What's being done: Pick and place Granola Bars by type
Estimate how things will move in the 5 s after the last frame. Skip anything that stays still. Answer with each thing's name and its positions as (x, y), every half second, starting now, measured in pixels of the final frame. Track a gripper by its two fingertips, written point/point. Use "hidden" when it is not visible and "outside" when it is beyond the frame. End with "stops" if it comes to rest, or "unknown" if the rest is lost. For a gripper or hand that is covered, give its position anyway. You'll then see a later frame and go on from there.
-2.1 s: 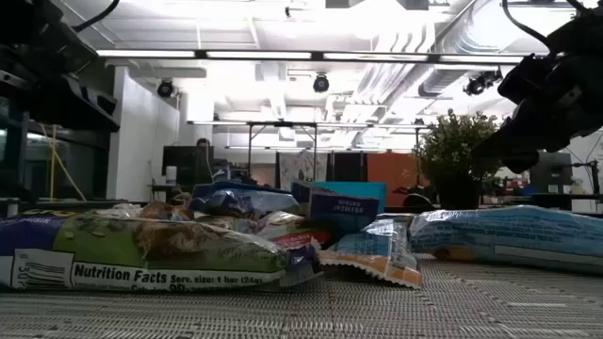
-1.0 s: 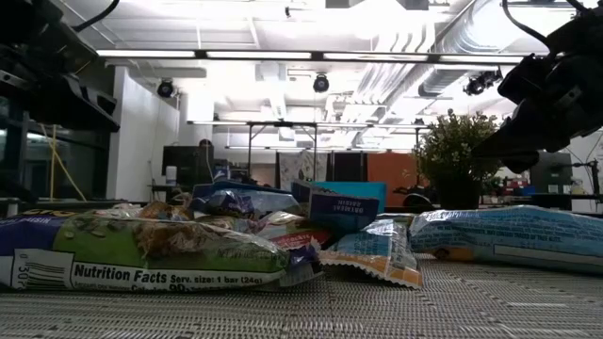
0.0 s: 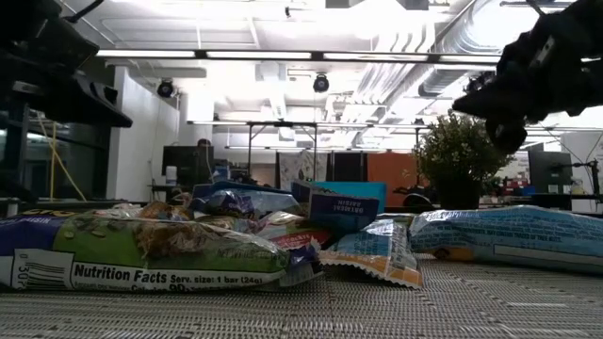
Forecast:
robot's left gripper: (132, 124)/(132, 124) (140, 107)/(140, 107) (144, 101)/(144, 101) (160, 76)/(160, 76) (165, 59)/(168, 59) (136, 103)/(152, 100) (123, 146)/(146, 149) (129, 175)/(158, 178) (121, 181)/(155, 186) (102, 215)/(140, 218) (104, 225)/(137, 226)
robot's right gripper: (454, 102)/(454, 102) (450, 76)/(450, 77) (450, 72)/(450, 72) (450, 71)/(450, 71) (450, 77)/(450, 77) (452, 87)/(452, 87) stops

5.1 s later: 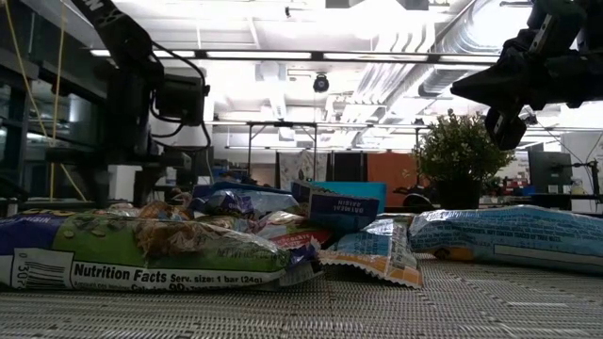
tan and white granola bar: (122, 210) (125, 206) (125, 171) (88, 90) (40, 40) hidden hidden hidden hidden hidden hidden
robot's left gripper: (107, 225)/(135, 226) (117, 225)/(129, 226) (151, 187)/(155, 186) (112, 91)/(114, 87) (20, 39)/(17, 30) outside outside outside outside (161, 7)/outside (234, 70)/(186, 87)

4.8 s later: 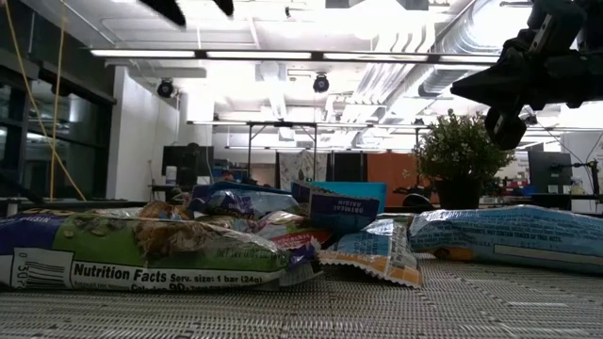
orange and white granola bar: (170, 214) (170, 214) (170, 212) (126, 205) (128, 206) (135, 185) (135, 151) hidden hidden hidden hidden
silvery beige granola bar: (366, 221) (366, 221) (366, 221) (366, 221) (369, 221) (379, 221) stops
robot's left gripper: (235, 15)/(192, 27) (199, 149)/(153, 160) (207, 205)/(170, 208) (197, 233)/(137, 235) (195, 236)/(147, 238) (160, 237)/(151, 237) (158, 85)/(149, 82) outside outside outside outside

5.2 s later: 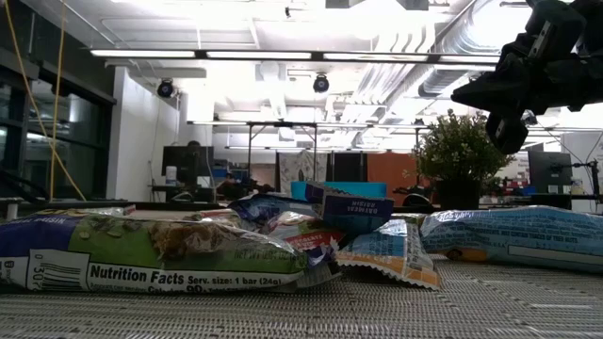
robot's left gripper: outside outside outside outside (211, 41)/(205, 28) (321, 69)/(314, 59) (373, 136)/(356, 141) (388, 153)/(363, 167) (399, 182)/(372, 198) (405, 203)/(379, 220) (397, 202)/(375, 214)
robot's right gripper: (453, 95)/(453, 95) (453, 95)/(453, 95) (453, 95)/(453, 95) (453, 95)/(453, 95) (453, 95)/(453, 95) (453, 96)/(453, 96) (452, 104)/(452, 104) (453, 112)/(453, 112) stops

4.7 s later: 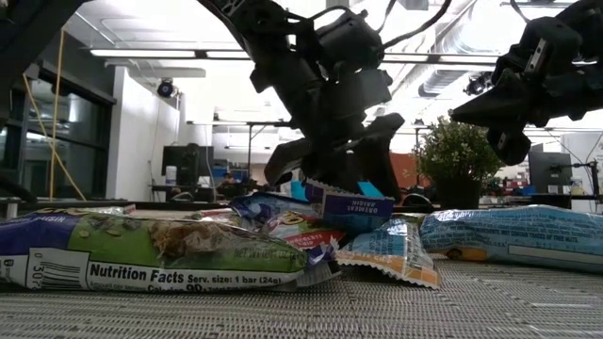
silvery beige granola bar: (377, 221) (377, 221) (378, 221) (389, 208) (408, 174) (393, 116) (325, 21) hidden hidden hidden hidden
robot's left gripper: (403, 203)/(379, 218) (397, 202)/(373, 214) (397, 209)/(373, 223) (396, 223)/(373, 236) (387, 227)/(379, 231) (420, 85)/(418, 85) (318, 23)/(317, 21) outside outside outside outside

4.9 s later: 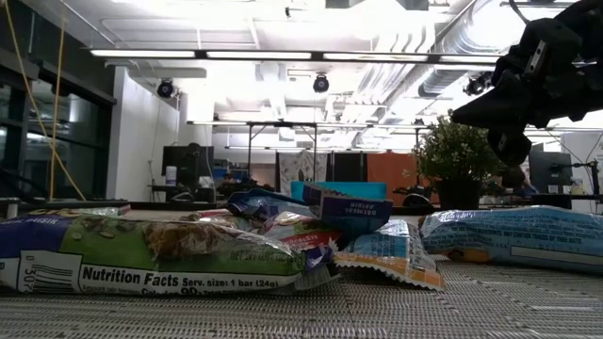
robot's left gripper: outside outside outside outside outside outside (521, 56)/(485, 61) (559, 101)/(526, 120) (545, 177)/(526, 195) (531, 179)/(527, 186) (539, 178)/(536, 179)

